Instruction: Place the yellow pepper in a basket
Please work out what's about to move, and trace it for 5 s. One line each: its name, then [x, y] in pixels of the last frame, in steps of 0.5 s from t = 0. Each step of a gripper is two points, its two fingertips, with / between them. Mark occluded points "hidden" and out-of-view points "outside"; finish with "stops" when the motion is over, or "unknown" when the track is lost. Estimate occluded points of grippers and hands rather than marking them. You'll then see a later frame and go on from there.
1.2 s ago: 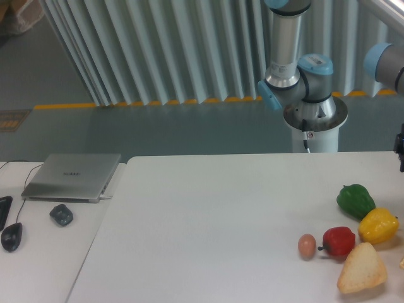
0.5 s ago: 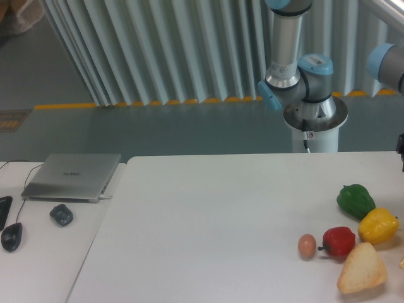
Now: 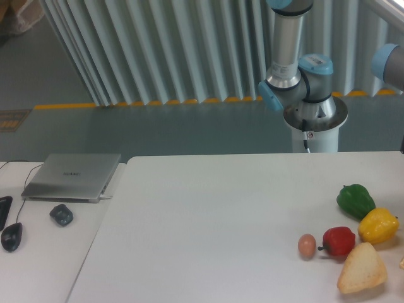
gripper: outside [384, 234]/[354, 210] [370, 224]/[345, 199] [380, 230]/[355, 204] [392, 233]/[366, 207] [393, 236]/[368, 209] [390, 230]/[377, 217] [385, 223]/[372, 213] outside outside outside

